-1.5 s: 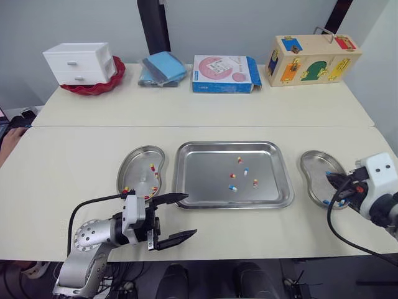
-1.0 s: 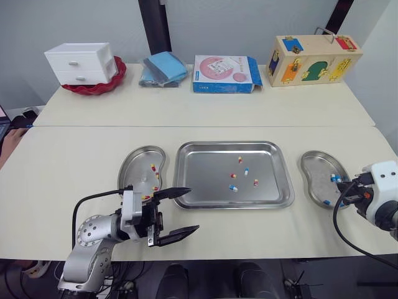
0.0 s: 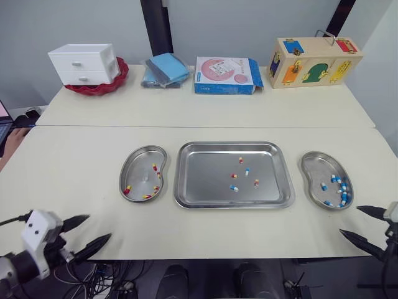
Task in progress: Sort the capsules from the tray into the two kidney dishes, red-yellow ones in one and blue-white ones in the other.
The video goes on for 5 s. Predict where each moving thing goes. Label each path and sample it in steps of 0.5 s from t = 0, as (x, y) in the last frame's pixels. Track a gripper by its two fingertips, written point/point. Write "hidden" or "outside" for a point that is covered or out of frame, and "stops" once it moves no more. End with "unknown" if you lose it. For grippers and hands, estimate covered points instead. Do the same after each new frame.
blue-white capsule: (233, 188) (233, 188) (233, 188) (233, 188) (233, 188) (233, 188) hidden hidden hidden hidden (327, 195)
left gripper: (90, 216)/(112, 234) (125, 206)/(144, 228) (160, 197)/(176, 223) (176, 196)/(191, 223) (183, 195)/(198, 223) (186, 195)/(201, 223) (186, 196)/(201, 223) (192, 201)/(202, 234) (196, 200)/(204, 237) (171, 198)/(184, 229) (140, 195)/(158, 219)
right gripper: (356, 207)/(339, 229) (359, 219)/(343, 241) (363, 231)/(346, 254) (318, 215)/(306, 245) (256, 183)/(250, 202) (235, 180)/(229, 194) (231, 184)/(228, 190) (270, 172)/(268, 176) (324, 179)/(322, 182) (339, 184)/(331, 195) (343, 188)/(328, 209)

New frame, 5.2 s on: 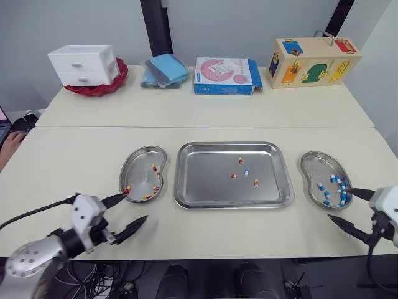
left gripper: (128, 194)/(148, 216) (119, 201)/(140, 221) (110, 208)/(131, 227) (101, 214)/(123, 233) (158, 183)/(175, 209) (218, 164)/(226, 184) (231, 168)/(236, 184) (234, 172)/(237, 182) (224, 172)/(226, 176) (171, 155)/(173, 158) (138, 158)/(147, 164)
right gripper: (345, 190)/(327, 214) (338, 195)/(321, 220) (331, 199)/(315, 225) (325, 204)/(309, 231) (300, 198)/(285, 223) (295, 200)/(279, 225) (292, 203)/(275, 227) (291, 204)/(273, 228) (284, 202)/(268, 228) (260, 192)/(248, 222) (257, 191)/(245, 222)

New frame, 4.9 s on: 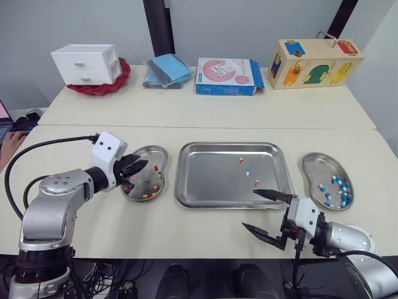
left gripper: (141, 156)/(149, 161) (129, 167)/(142, 176) (117, 178)/(135, 191) (103, 192)/(124, 209) (85, 215)/(109, 230) (93, 213)/(116, 231) (115, 213)/(133, 236) (119, 222)/(137, 246) (159, 198)/(175, 226) (216, 178)/(225, 199) (249, 173)/(252, 188)
right gripper: (252, 191)/(241, 222) (273, 191)/(260, 221) (293, 192)/(279, 219) (319, 192)/(304, 217) (369, 213)/(354, 235) (371, 210)/(356, 232) (364, 211)/(350, 234) (314, 204)/(299, 230) (296, 200)/(280, 226) (291, 197)/(274, 221) (289, 198)/(271, 220)

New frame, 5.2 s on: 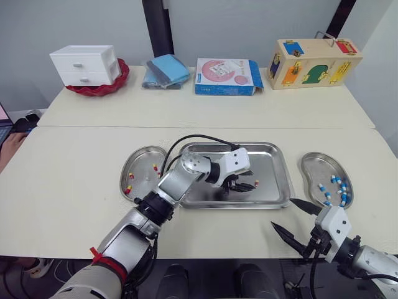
red-yellow capsule: (256, 183) (256, 183) hidden hidden hidden hidden hidden hidden (136, 186) stops
left gripper: (254, 173)/(256, 188) (259, 176)/(262, 190) (262, 180)/(265, 189) (252, 173)/(255, 180) (223, 165)/(225, 172) (155, 164)/(160, 168) (134, 164)/(146, 170) (118, 176)/(141, 188) (83, 213)/(110, 224) (87, 223)/(113, 235) (124, 212)/(145, 232)
right gripper: (289, 199)/(271, 221) (290, 202)/(270, 224) (290, 202)/(269, 224) (288, 199)/(268, 223) (278, 196)/(261, 222) (248, 191)/(238, 225) (242, 189)/(234, 223) (260, 193)/(251, 224) (327, 199)/(309, 221) (360, 206)/(341, 225) (340, 213)/(321, 235)

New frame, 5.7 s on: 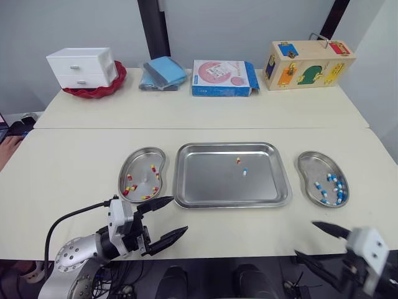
blue-white capsule: (247, 172) (247, 172) hidden hidden hidden hidden hidden (324, 192) stops
left gripper: (175, 197)/(188, 227) (178, 193)/(193, 222) (183, 191)/(198, 221) (187, 192)/(200, 224) (191, 193)/(201, 228) (186, 195)/(195, 230) (143, 200)/(158, 227) (101, 206)/(122, 224) (90, 213)/(112, 229) (95, 217)/(117, 234) (153, 186)/(171, 209)
right gripper: (312, 222)/(294, 250) (255, 173)/(240, 185) (250, 166)/(240, 175) (278, 167)/(271, 175) (306, 169)/(302, 174) (330, 173)/(327, 178) (335, 187)/(324, 200) (340, 200)/(322, 221) (334, 205)/(316, 227) (319, 203)/(304, 226) (295, 195)/(280, 219)

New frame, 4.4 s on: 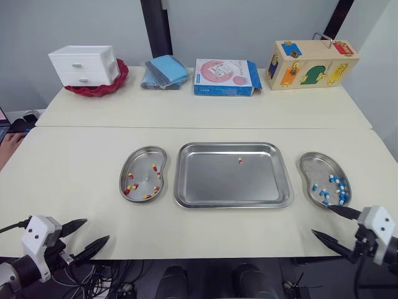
red-yellow capsule: (241, 161) (241, 161) (241, 161) (241, 161) hidden hidden hidden hidden hidden (146, 181) (146, 181)
left gripper: (88, 219)/(110, 235) (134, 198)/(153, 220) (213, 151)/(228, 175) (238, 150)/(250, 169) (242, 155)/(250, 167) (247, 159)/(251, 165) (211, 144)/(214, 150) (169, 147)/(175, 153) (136, 153)/(150, 162) (104, 166)/(127, 181) (76, 186)/(99, 201)
right gripper: (326, 206)/(311, 229) (297, 194)/(282, 217) (290, 200)/(273, 223) (287, 197)/(267, 219) (285, 194)/(264, 215) (283, 191)/(262, 212) (270, 194)/(253, 220) (251, 190)/(238, 221) (239, 187)/(229, 219) (279, 187)/(267, 217) (336, 188)/(323, 214)

